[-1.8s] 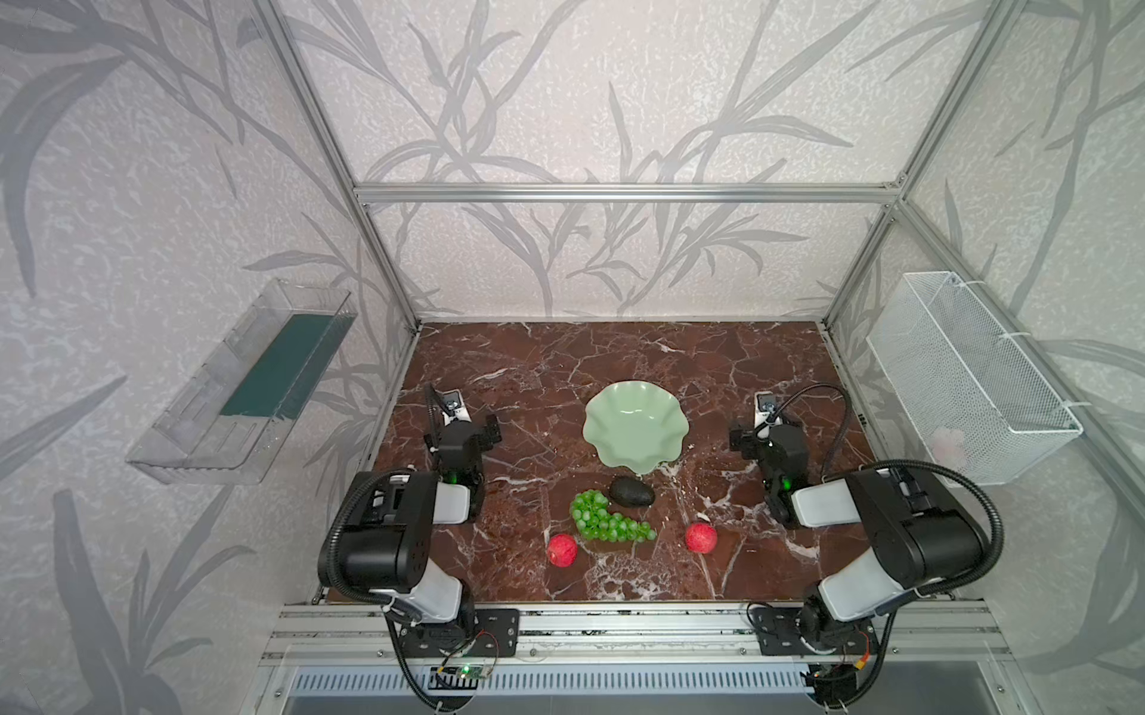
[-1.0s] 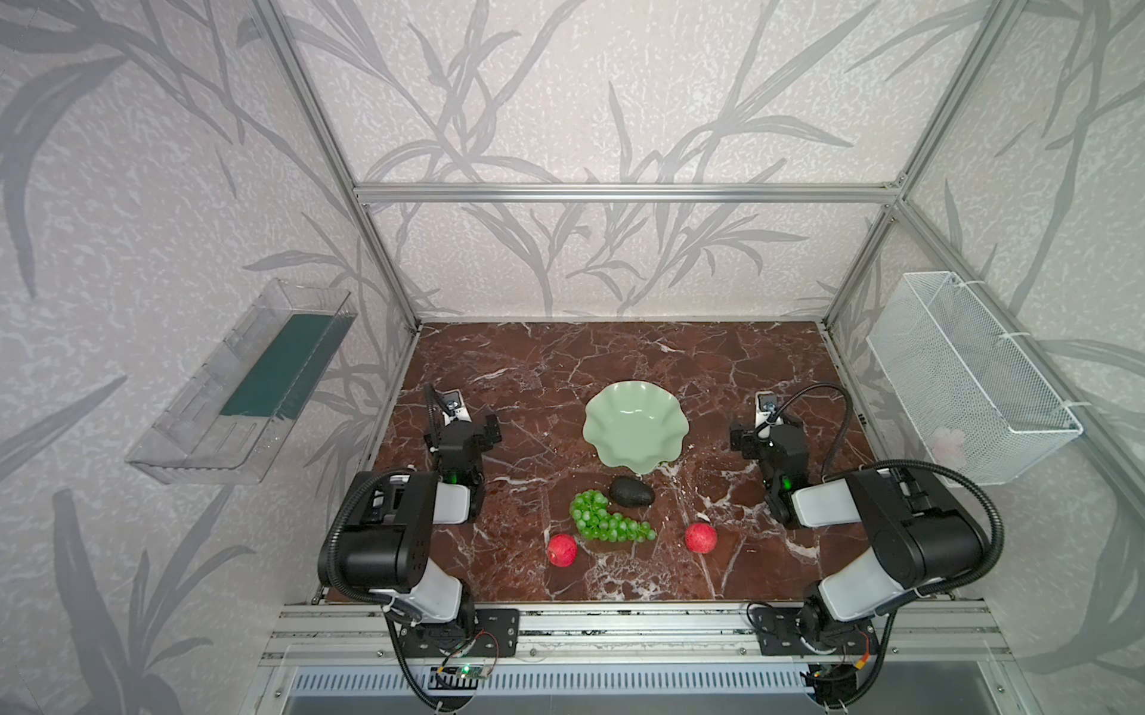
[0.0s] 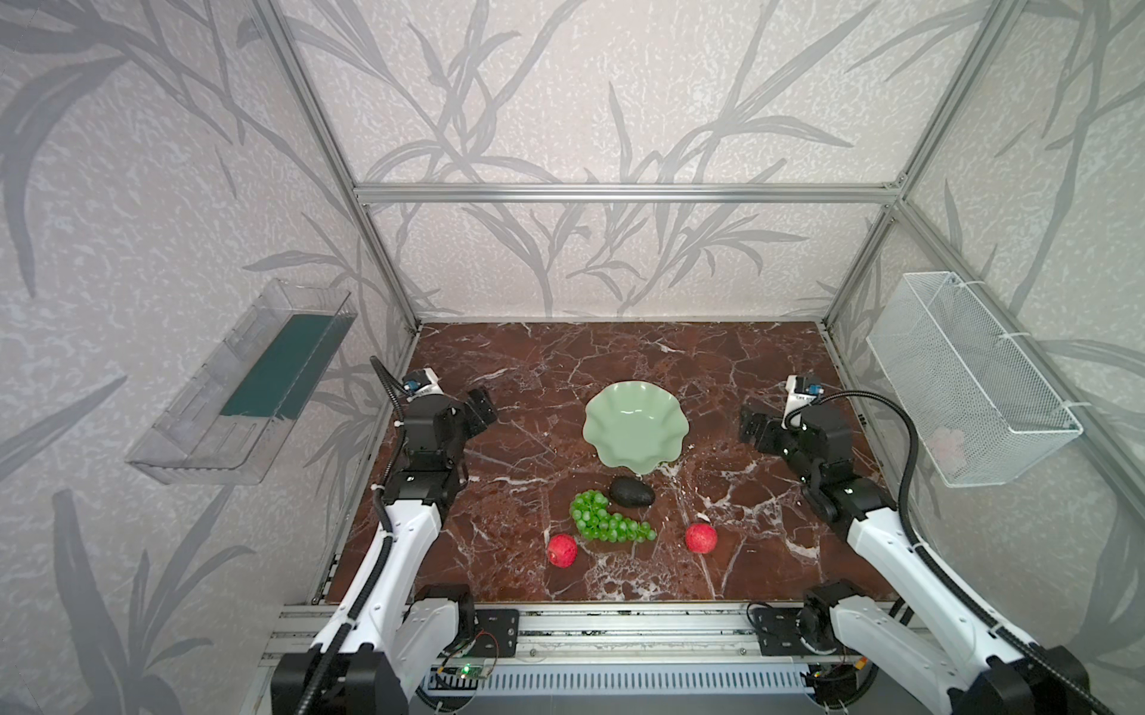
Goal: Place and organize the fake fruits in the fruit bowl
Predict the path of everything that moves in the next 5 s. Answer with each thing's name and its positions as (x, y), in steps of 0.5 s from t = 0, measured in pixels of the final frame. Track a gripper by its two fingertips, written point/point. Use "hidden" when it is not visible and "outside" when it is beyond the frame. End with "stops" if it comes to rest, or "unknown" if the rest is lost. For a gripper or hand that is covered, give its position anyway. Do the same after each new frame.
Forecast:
red apple: (562, 551) (562, 551) (562, 551) (560, 555) (554, 560) hidden (626, 425) stops
left gripper: (429, 390)/(483, 388) (483, 470)/(527, 461) (529, 535)/(560, 516) (548, 564)/(570, 538) (545, 569)/(567, 547) (561, 526)/(584, 505) (594, 461)/(620, 449) (613, 429)/(641, 424) (612, 429)/(641, 424) (608, 426)/(649, 418) (574, 399)/(613, 390)
right gripper: (744, 409)/(794, 411) (734, 429)/(783, 430) (727, 443)/(775, 443) (725, 447)/(772, 446) (725, 450)/(771, 448) (726, 454)/(772, 451) (720, 468)/(765, 461) (703, 495)/(744, 483) (689, 529)/(721, 509) (685, 542)/(715, 518) (685, 547)/(707, 524)

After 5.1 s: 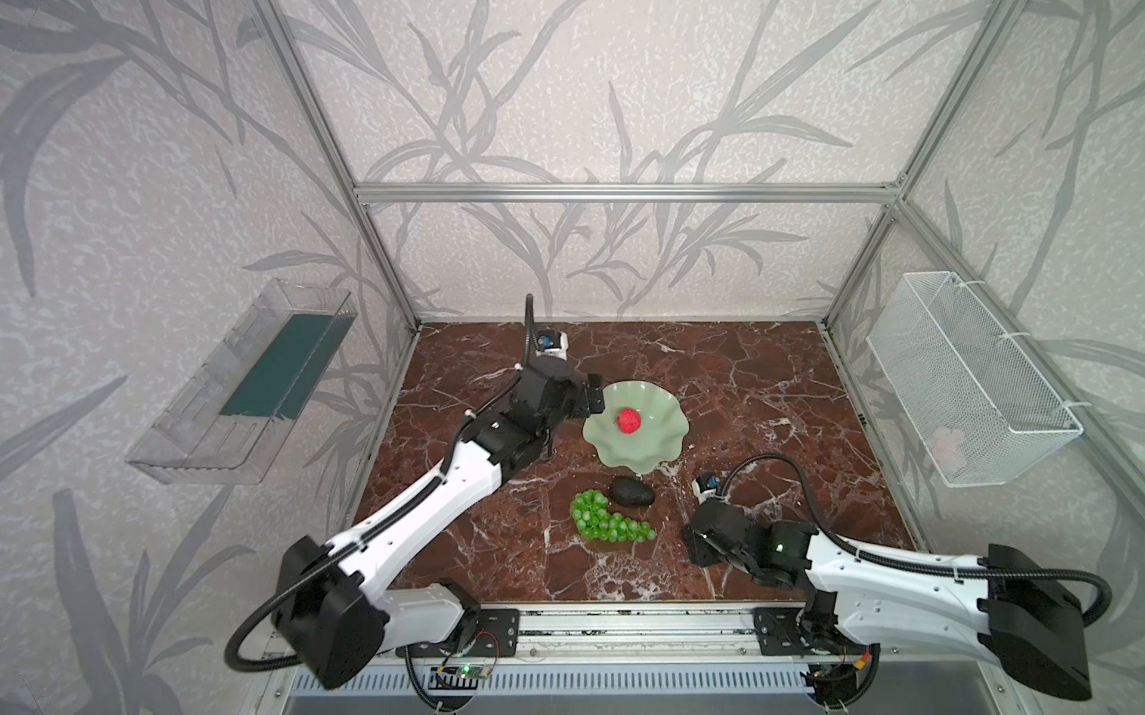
red apple: hidden (692, 506) hidden hidden hidden (641, 440) (618, 436) stops
left gripper: (562, 390)/(599, 381) (478, 452)/(521, 438) (465, 461)/(506, 445) (480, 463)/(521, 447) stops
right gripper: (685, 547)/(705, 526) (680, 517)/(698, 495) (653, 440)/(669, 418) (650, 435)/(665, 413) (648, 436)/(662, 411) (660, 436)/(673, 403) (653, 443)/(668, 409) (658, 518)/(675, 481) (643, 520)/(659, 484) (630, 512)/(646, 478) (622, 500)/(638, 476)

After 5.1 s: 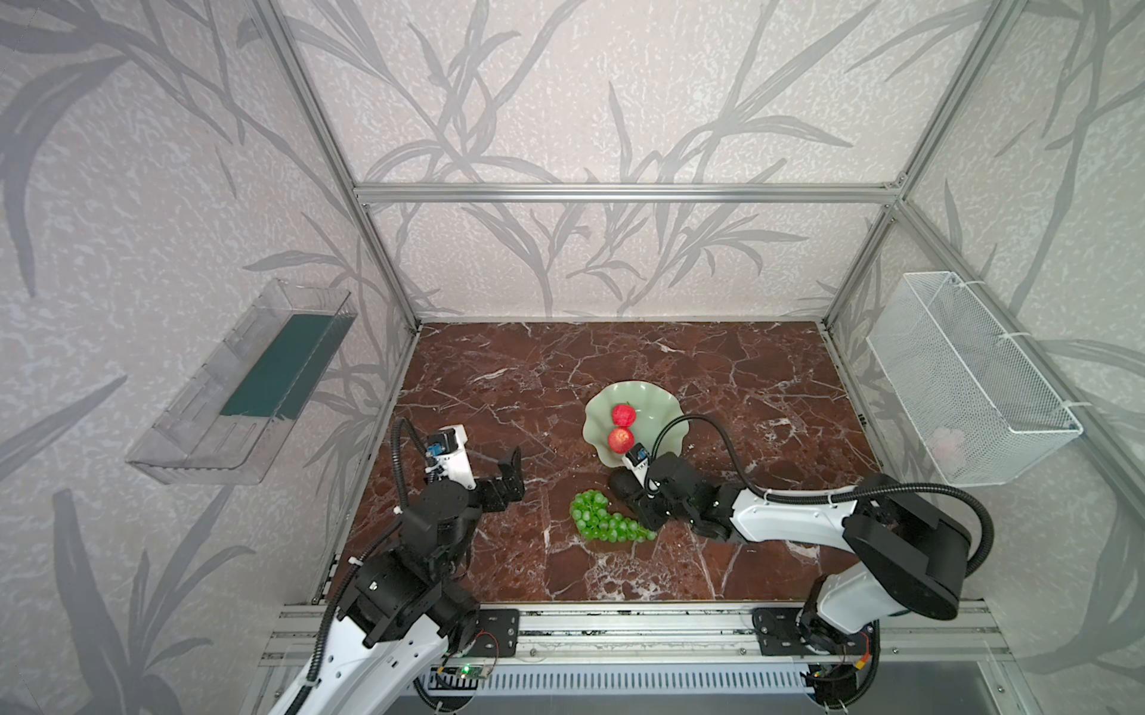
dark avocado: (630, 486) (649, 495) (674, 487) (673, 451) (652, 433) stops
right gripper: (621, 499)/(637, 475) (640, 506)/(657, 483) (665, 498)/(684, 474) (664, 462)/(683, 441) (644, 445)/(663, 423) (639, 447)/(658, 420) (639, 458)/(667, 425) (617, 547)/(641, 506) (601, 540)/(624, 505) (596, 533)/(618, 504) (598, 526)/(616, 503)

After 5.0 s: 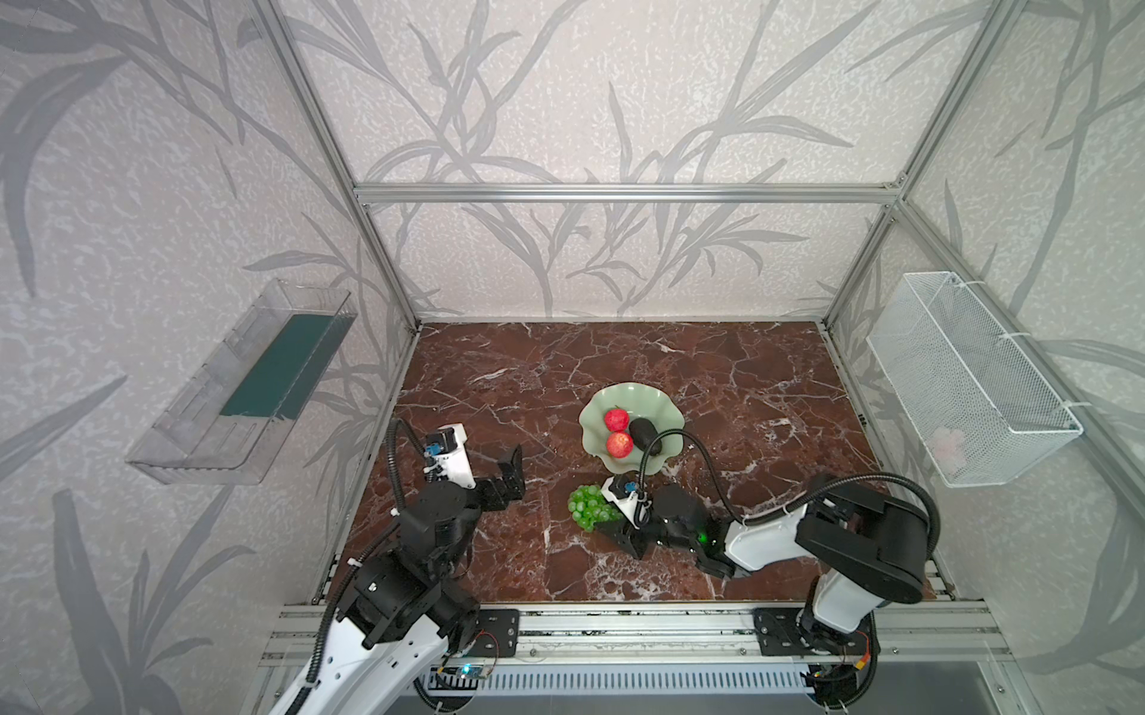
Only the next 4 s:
green grape bunch: (603, 511) (607, 493) (633, 433) (648, 412) stops
left gripper: (478, 461)/(519, 445) (478, 461)/(519, 445) (478, 461)/(519, 445) (478, 461)/(520, 445) (478, 461)/(521, 445) (479, 461)/(521, 445) (480, 443)/(534, 435) (430, 446)/(494, 433) (431, 440)/(490, 429)
right gripper: (598, 527)/(615, 504) (601, 508)/(619, 484) (628, 447)/(648, 425) (643, 422)/(663, 403) (640, 412)/(660, 394) (639, 413)/(666, 389) (670, 419)/(712, 399) (736, 437)/(787, 432) (739, 434)/(791, 431)

